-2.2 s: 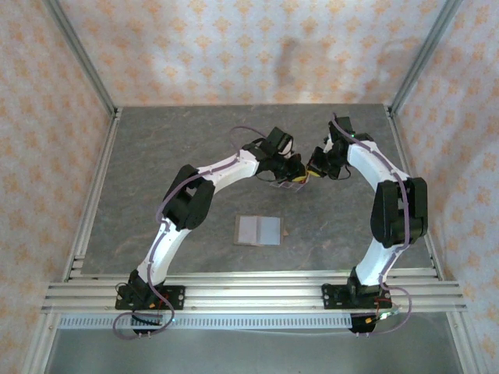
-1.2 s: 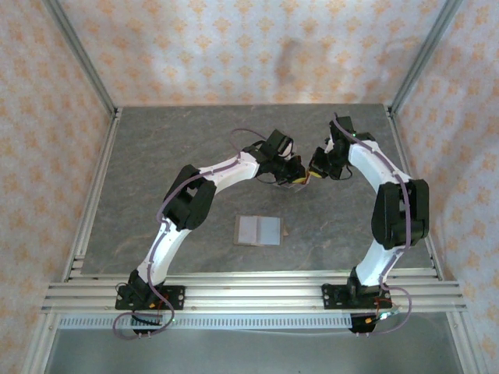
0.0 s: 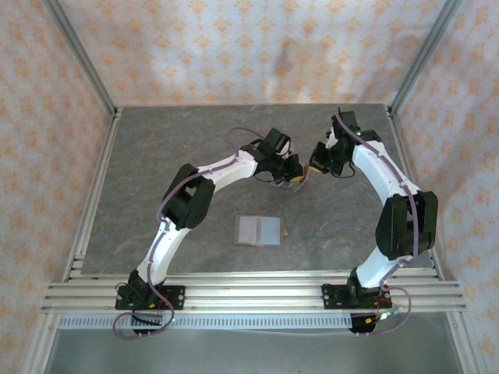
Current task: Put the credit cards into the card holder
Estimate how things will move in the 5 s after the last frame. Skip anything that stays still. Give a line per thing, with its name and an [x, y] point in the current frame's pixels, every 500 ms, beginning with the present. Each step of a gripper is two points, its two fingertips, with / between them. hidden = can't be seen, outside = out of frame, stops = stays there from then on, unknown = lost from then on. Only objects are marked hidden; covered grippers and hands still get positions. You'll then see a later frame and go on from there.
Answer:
white credit card: [306, 171] [304, 169] [302, 168] [294, 172] [285, 196] [289, 196] [293, 196] [294, 197] [295, 197] [294, 199] [285, 205]
robot's left gripper: [302, 176]/[302, 176] [299, 174]/[299, 174] [291, 167]/[291, 167] [275, 167]/[277, 167] [247, 206]/[255, 205] [262, 223]/[270, 226] [264, 226]/[271, 229] [268, 228]/[270, 229] [266, 228]/[266, 228] [261, 224]/[261, 224] [257, 228]/[257, 228]
robot's right gripper: [312, 167]/[312, 167] [311, 167]/[311, 167] [309, 166]/[309, 166] [301, 171]/[301, 171] [290, 195]/[290, 195] [292, 200]/[292, 200] [297, 198]/[297, 198] [300, 197]/[300, 197] [301, 197]/[301, 197] [297, 199]/[297, 199] [287, 203]/[287, 203]

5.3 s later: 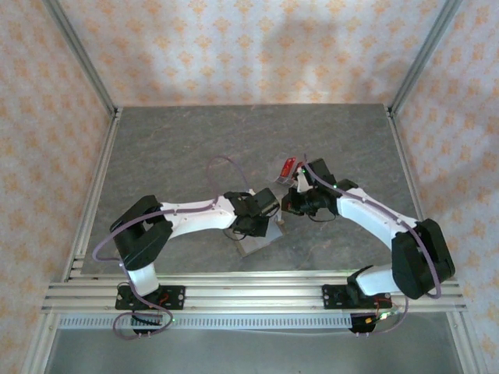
white credit card: [279, 210] [272, 217] [271, 219] [270, 220] [270, 221] [270, 219] [270, 216] [267, 212] [263, 211] [260, 213] [259, 217]
robot's left gripper: [256, 229]/[256, 229] [256, 229]/[256, 229] [254, 230]/[254, 230] [246, 231]/[250, 232] [234, 234]/[242, 235] [226, 233]/[238, 233] [232, 238]/[242, 238] [236, 228]/[243, 228] stops
robot's right gripper: [282, 208]/[282, 208] [276, 216]/[276, 216] [276, 218]/[276, 218] [276, 219]/[276, 219] [276, 220]/[276, 220] [276, 219]/[276, 219] [275, 215]/[275, 215] [275, 212]/[275, 212] [268, 210]/[268, 210] [265, 211]/[265, 211] [265, 217]/[265, 217]

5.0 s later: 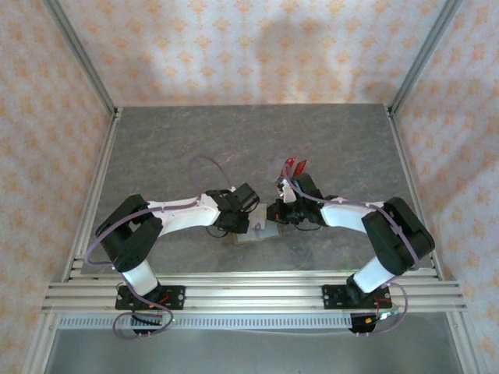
white credit card: [259, 217] [260, 223] [259, 227] [258, 228] [254, 228] [250, 227] [248, 226] stops
robot's right gripper: [265, 217]/[265, 217] [267, 223]/[267, 223] [267, 228]/[267, 228] [268, 230]/[268, 230] [265, 227]/[265, 227] [259, 228]/[259, 228] [256, 226]/[256, 226] [256, 225]/[256, 225] [253, 224]/[253, 224] [250, 222]/[253, 223] [252, 208]/[253, 209]

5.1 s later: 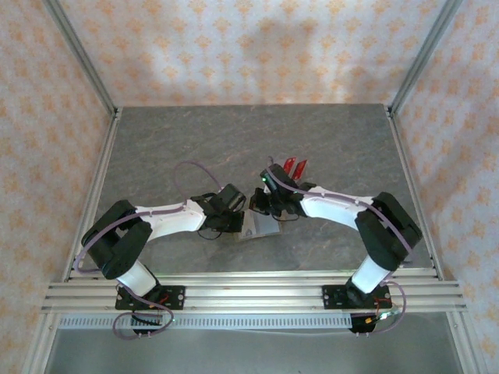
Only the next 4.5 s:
robot's right gripper: [251, 207]/[251, 207] [255, 214]/[255, 214] [251, 212]/[251, 212] [262, 200]/[263, 200] [272, 206]/[276, 206] [271, 213]/[277, 213] [266, 212]/[272, 212] [269, 216]/[274, 215] [268, 216]/[268, 216] [260, 212]/[260, 212]

